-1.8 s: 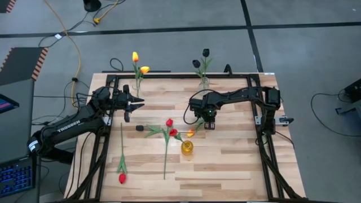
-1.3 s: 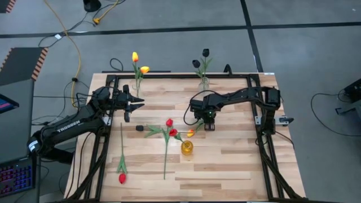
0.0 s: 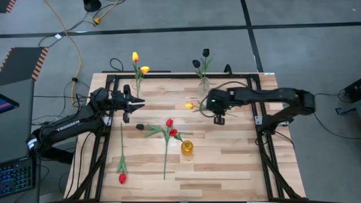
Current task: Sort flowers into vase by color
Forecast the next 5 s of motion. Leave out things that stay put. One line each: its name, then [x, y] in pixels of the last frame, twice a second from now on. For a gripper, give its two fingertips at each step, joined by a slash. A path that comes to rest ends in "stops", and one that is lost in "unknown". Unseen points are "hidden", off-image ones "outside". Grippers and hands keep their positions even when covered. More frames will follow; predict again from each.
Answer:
yellow tulip: [210, 110] [198, 106] [187, 103] [179, 101] [177, 102] [175, 103] [175, 101] [168, 97] [151, 90] [135, 82] [126, 79]
robot's left gripper: [145, 101]/[145, 105] [146, 102]/[145, 107] [155, 101]/[155, 107] [168, 100]/[168, 107] [178, 100]/[178, 106] [178, 100]/[179, 105] [178, 101]/[178, 102] [177, 100]/[178, 100] [163, 93]/[164, 93] [139, 82]/[140, 83] [132, 80]/[132, 80]
robot's right gripper: [212, 111]/[212, 111] [196, 100]/[196, 100] [187, 97]/[187, 97] [177, 104]/[177, 104] [175, 104]/[175, 104] [175, 104]/[175, 104] [176, 104]/[176, 103] [175, 105]/[177, 99] [176, 108]/[178, 102] stops

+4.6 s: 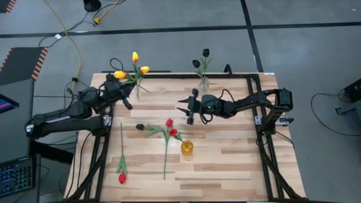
yellow tulip: [131, 81] [125, 79] [122, 77] [125, 78] [129, 79] [131, 82] [133, 85] [135, 88] stops
robot's left gripper: [136, 81]/[137, 81] [130, 78]/[130, 78] [123, 75]/[123, 75] [128, 77]/[128, 77] [130, 76]/[131, 77] [128, 76]/[133, 78] [128, 85]/[133, 90] [118, 118]/[122, 121] [116, 132]/[121, 134] [115, 144]/[121, 147] [120, 152]/[125, 156]

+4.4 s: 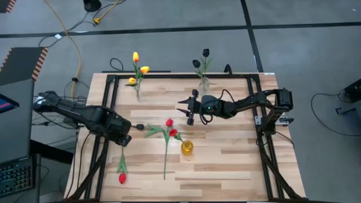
red tulip: [122, 156] [122, 156] [122, 156] [122, 156] [122, 156] [124, 145] [129, 133] [141, 122] [151, 116] [161, 109] [161, 109]
black tulip: [162, 130] [162, 130] [162, 130] [162, 130] [162, 130] [169, 132] [171, 135] stops
robot's left gripper: [117, 142]/[122, 145] [120, 151]/[125, 155] [119, 153]/[124, 157] [120, 154]/[124, 157] [124, 156]/[124, 156] [124, 146]/[124, 146] [124, 137]/[124, 137] [141, 118]/[141, 118] [152, 111]/[152, 111] [161, 108]/[161, 108] [162, 108]/[162, 108]
robot's right gripper: [177, 109]/[178, 103] [177, 109]/[178, 103] [177, 109]/[178, 103] [177, 109]/[178, 103] [177, 109]/[178, 103] [177, 109]/[178, 103] [180, 108]/[181, 102] [181, 111]/[182, 104] [180, 113]/[181, 106] [181, 114]/[181, 108] [183, 119]/[183, 113]

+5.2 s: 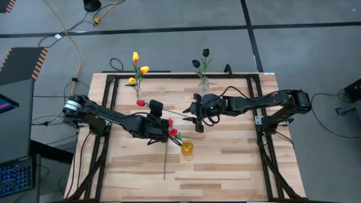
red tulip: [161, 109] [161, 109] [161, 109] [162, 109] [162, 109] [162, 109] [159, 114] [160, 103] [162, 101] [164, 100] [166, 100]
robot's left gripper: [162, 108]/[162, 108] [162, 108]/[162, 108] [162, 109]/[162, 109] [162, 108]/[162, 108] [163, 109]/[163, 109] [163, 109]/[163, 109] [165, 108]/[164, 111] [156, 106]/[156, 110] [143, 108]/[145, 113] [144, 117]/[148, 121] [149, 114]/[152, 118]
robot's right gripper: [183, 119]/[183, 113] [184, 119]/[184, 115] [185, 117]/[185, 116] [185, 119]/[185, 115] [185, 119]/[185, 115] [186, 118]/[186, 117] [185, 115]/[185, 115] [187, 107]/[187, 106] [198, 98]/[198, 97] [201, 103]/[201, 102] [192, 107]/[192, 106]

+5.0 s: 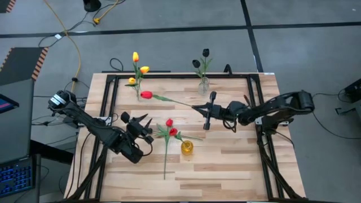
red tulip: [166, 100] [165, 99] [163, 98] [162, 96] [161, 96] [162, 96] [162, 96] [163, 97] [163, 97] [159, 96] [145, 103]
robot's left gripper: [149, 114]/[152, 118] [157, 115]/[159, 118] [171, 113]/[173, 117] [161, 105]/[163, 108] [162, 98]/[166, 106] [166, 93]/[170, 102] [168, 94]/[170, 100] [168, 96]/[169, 98] [168, 97]/[169, 97] [165, 95]/[165, 95] [149, 101]/[149, 101]
robot's right gripper: [192, 107]/[192, 106] [188, 105]/[188, 105] [186, 105]/[186, 104] [186, 103]/[187, 103] [186, 103]/[186, 102] [186, 103]/[186, 103] [186, 103]/[186, 103] [185, 104]/[186, 103] [185, 104]/[186, 103] [186, 102]/[187, 97] [188, 101]/[190, 96]

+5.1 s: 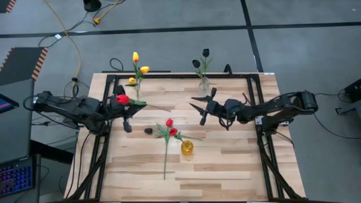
red tulip: [142, 104] [144, 130] [156, 140] [168, 150] [177, 144] [177, 143] [176, 142] [176, 142] [180, 142] stops
robot's left gripper: [146, 104]/[146, 104] [147, 132]/[147, 132] [162, 147]/[162, 147] [173, 150]/[173, 151] [181, 141]/[181, 142] [180, 139]/[180, 140] [180, 140]/[180, 140] [177, 140]/[177, 141] [181, 140]/[181, 140] [184, 139]/[184, 140] [183, 136]/[183, 143]
robot's right gripper: [189, 103]/[192, 97] [194, 103]/[196, 98] [194, 106]/[196, 101] [194, 109]/[195, 104] stops

